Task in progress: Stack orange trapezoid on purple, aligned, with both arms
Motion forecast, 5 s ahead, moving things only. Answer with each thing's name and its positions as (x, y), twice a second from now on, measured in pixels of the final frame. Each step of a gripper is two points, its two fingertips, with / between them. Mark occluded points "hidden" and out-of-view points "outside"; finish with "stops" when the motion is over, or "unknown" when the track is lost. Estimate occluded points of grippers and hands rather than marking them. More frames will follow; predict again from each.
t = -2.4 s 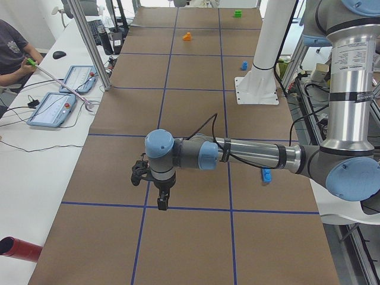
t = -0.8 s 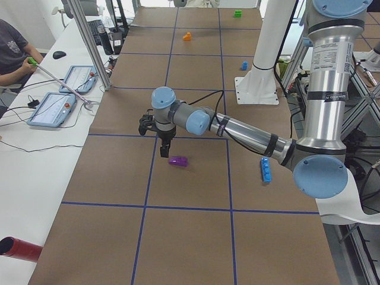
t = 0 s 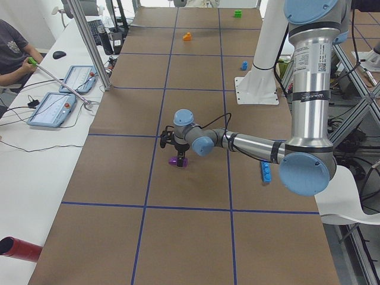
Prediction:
purple trapezoid block: (178, 161) (178, 161) (178, 156) (177, 146) (172, 115) (169, 90) (171, 86) (172, 85) (173, 86) stops
robot's left gripper: (180, 166)/(182, 152) (183, 167)/(185, 155) (184, 165)/(185, 159) (183, 151)/(185, 145) (176, 119)/(178, 115) (172, 93)/(175, 90) (172, 86)/(175, 84) (176, 87)/(178, 85) (177, 88)/(180, 86) (173, 87)/(181, 81) (166, 76)/(174, 69)
robot's right gripper: (183, 4)/(184, 0) (183, 4)/(184, 0) (183, 4)/(184, 0) (183, 4)/(184, 0) (183, 4)/(184, 0) (183, 4)/(184, 1) (183, 4)/(184, 1) (183, 5)/(184, 1) (183, 5)/(184, 1) (183, 6)/(184, 2) (182, 18)/(183, 14)

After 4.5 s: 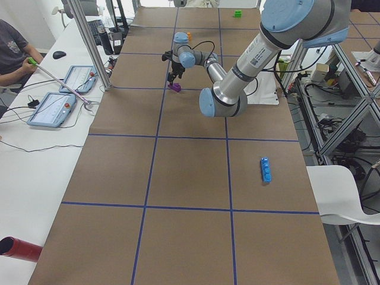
orange trapezoid block: (187, 37) hidden hidden hidden hidden hidden hidden hidden (167, 53) (171, 63) (175, 74)
robot's left gripper: (173, 87)/(181, 81) (166, 76)/(174, 69) (166, 70)/(174, 63) (167, 71)/(175, 64) (167, 72)/(175, 64) (167, 71)/(175, 64) (163, 75)/(171, 67) (154, 95)/(163, 87) (147, 138)/(158, 126) (148, 162)/(159, 149) (147, 168)/(158, 154)
robot's right gripper: (183, 6)/(184, 2) (182, 18)/(183, 13) (187, 32)/(187, 28) (189, 39)/(189, 34) (189, 42)/(189, 37) (187, 42)/(187, 40) (178, 39)/(178, 37) (168, 47)/(170, 45) (169, 64)/(171, 62) (176, 77)/(179, 75) (174, 84)/(178, 82)

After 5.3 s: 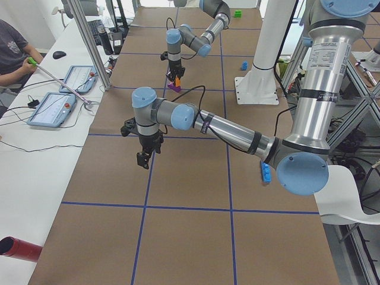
robot's right gripper: (174, 85)/(178, 83) (173, 84)/(177, 82) (174, 84)/(177, 82) (175, 84)/(179, 82) (175, 84)/(179, 82) (175, 85)/(179, 83) (176, 86)/(180, 84) (177, 87)/(180, 84) (176, 86)/(180, 84) (168, 80)/(178, 75) (163, 56)/(171, 51)

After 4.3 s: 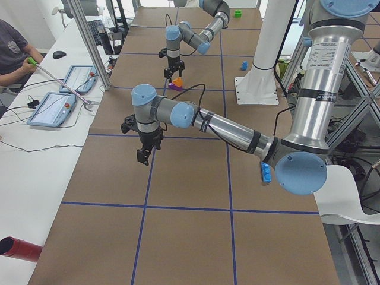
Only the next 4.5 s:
robot's left gripper: (147, 165)/(158, 150) (147, 162)/(159, 148) (149, 163)/(160, 148) (152, 167)/(163, 152) (157, 175)/(167, 160) (159, 198)/(169, 180) (162, 214)/(171, 194) (160, 214)/(170, 193) stops
robot's right gripper: (171, 84)/(179, 79) (163, 65)/(173, 60) (163, 37)/(169, 31) (172, 14)/(172, 8) (185, 6)/(184, 1) (187, 7)/(186, 2) stops

